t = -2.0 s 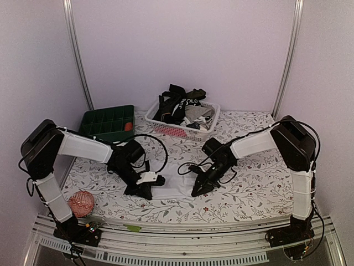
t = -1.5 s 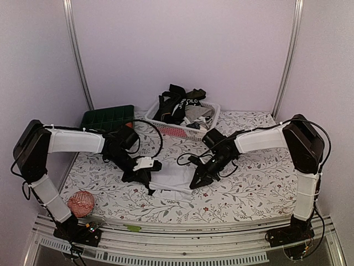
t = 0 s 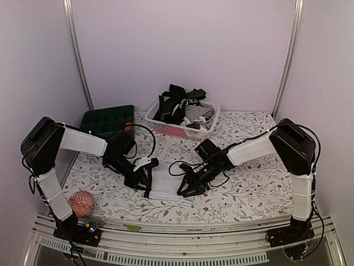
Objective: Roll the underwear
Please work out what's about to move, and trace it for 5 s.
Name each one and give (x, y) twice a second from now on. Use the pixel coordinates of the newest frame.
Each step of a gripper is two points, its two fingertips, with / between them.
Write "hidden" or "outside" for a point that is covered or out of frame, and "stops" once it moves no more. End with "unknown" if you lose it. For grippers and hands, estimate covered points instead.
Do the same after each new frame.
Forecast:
robot's left gripper: (149, 184)/(149, 189) (143, 125)/(148, 143) (160, 130)/(160, 141) (167, 162)/(167, 161) (159, 167)/(162, 169) (158, 164)/(159, 167) (158, 169)/(158, 170) (158, 169)/(158, 169) (151, 151)/(153, 156) (159, 175)/(159, 180) (150, 177)/(150, 186)
robot's right gripper: (179, 194)/(184, 196) (181, 164)/(195, 165) (182, 131)/(193, 139) (174, 165)/(185, 177) (184, 166)/(191, 172) (181, 165)/(187, 165) (192, 179)/(194, 178) (199, 176)/(200, 176) (196, 162)/(205, 160) (189, 178)/(195, 179) (186, 178)/(193, 178)

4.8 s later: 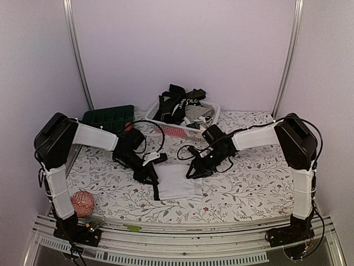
white underwear with black waistband: (178, 182) (178, 182) (178, 182) (177, 182) (176, 187) (174, 192) (174, 193) (173, 194) (170, 196) (167, 195) (166, 193)
robot's left gripper: (157, 180)/(157, 184) (151, 177)/(149, 190) (162, 197)/(159, 205) (163, 196)/(163, 196) (157, 207)/(157, 207) (153, 205)/(153, 205) (152, 206)/(152, 206) (151, 206)/(151, 206) (148, 207)/(148, 207) (147, 197)/(147, 197) (148, 187)/(148, 187)
robot's right gripper: (188, 177)/(194, 177) (181, 173)/(186, 173) (173, 187)/(175, 187) (177, 194)/(179, 194) (180, 191)/(183, 192) (187, 201)/(191, 191) (185, 213)/(187, 202) (186, 219)/(187, 211) (186, 216)/(186, 215) (186, 211)/(186, 211) (186, 197)/(186, 196)

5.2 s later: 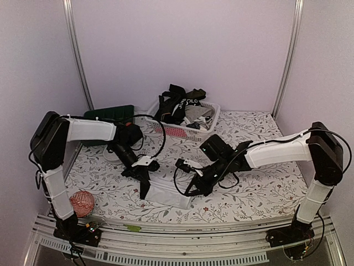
white underwear with black waistband: (166, 193) (165, 191) (165, 189) (165, 189) (166, 189) (168, 188) (168, 187) (169, 187) (169, 186) (169, 186) (173, 181)
robot's left gripper: (149, 184)/(149, 184) (151, 182)/(151, 182) (153, 170)/(152, 175) (142, 161)/(141, 167) (138, 185)/(137, 189) (154, 168)/(154, 171) (146, 152)/(146, 157) (159, 172)/(159, 175) (162, 151)/(165, 160) (128, 97)/(139, 108) (133, 130)/(140, 143)
robot's right gripper: (186, 194)/(186, 194) (188, 188)/(188, 188) (187, 192)/(189, 191) (189, 183)/(193, 181) (189, 187)/(190, 187) (185, 198)/(186, 198) (187, 193)/(191, 192) (185, 186)/(187, 185) (181, 177)/(186, 177) (152, 172)/(158, 174) (159, 177)/(164, 181)

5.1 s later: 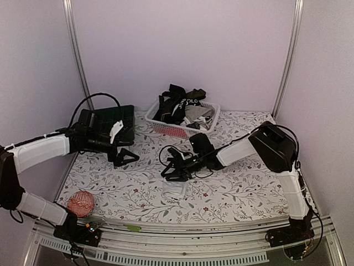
robot's left gripper: (134, 143)/(139, 158) (152, 187)/(149, 205) (164, 185)/(160, 201) (169, 185)/(166, 196) (169, 197)/(169, 198) (169, 194)/(169, 195) (168, 197)/(168, 197) (168, 196)/(167, 196) (167, 188)/(165, 191) (144, 169)/(143, 179) (160, 190)/(156, 203)
robot's right gripper: (162, 176)/(167, 180) (169, 180)/(170, 182) (171, 188)/(172, 189) (171, 189)/(172, 189) (174, 187)/(177, 189) (185, 193)/(191, 186) (174, 208)/(181, 191) (173, 210)/(177, 194) (173, 202)/(173, 201) (172, 199)/(172, 198) (173, 198)/(173, 198)

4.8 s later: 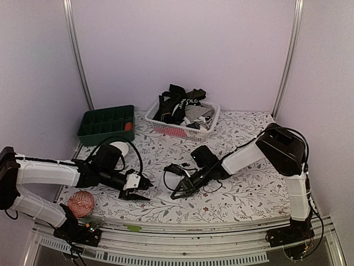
white underwear with black waistband: (173, 183) (174, 183) (175, 182) (179, 182) (189, 190) (189, 192) (187, 193) (185, 192) (183, 192) (182, 193) (182, 195)
robot's left gripper: (153, 187)/(150, 200) (166, 193)/(162, 202) (168, 195)/(167, 196) (169, 195)/(168, 196) (181, 202)/(180, 203) (179, 206)/(179, 207) (178, 206)/(177, 207) (162, 175)/(160, 183) (163, 191)/(160, 204) (173, 196)/(169, 208) (175, 199)/(175, 200)
robot's right gripper: (173, 198)/(173, 198) (172, 198)/(173, 198) (180, 196)/(184, 195) (194, 194)/(200, 186) (192, 209)/(198, 198) (187, 215)/(192, 202) (184, 213)/(186, 206) (183, 207)/(184, 205) (182, 205)/(183, 204) (181, 205)/(181, 205) (185, 200)/(189, 201)

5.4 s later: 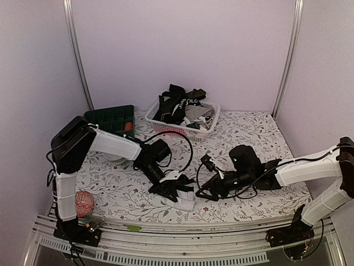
robot's left gripper: (177, 200)/(176, 201) (174, 203)/(174, 203) (173, 204)/(173, 204) (158, 168)/(155, 178) (164, 198)/(160, 211) (174, 204)/(173, 206) (178, 197)/(177, 198) (178, 195)/(177, 195) (176, 196)/(176, 196) (166, 182)/(163, 187) (165, 188)/(162, 201)
robot's right gripper: (196, 195)/(202, 188) (180, 210)/(185, 197) (180, 211)/(180, 208) (182, 213)/(182, 211) (182, 211)/(183, 210) (182, 208)/(183, 208) (195, 192)/(199, 186) (188, 200)/(193, 189) (182, 198)/(184, 192) (183, 196)/(183, 195) (183, 194)/(183, 194)

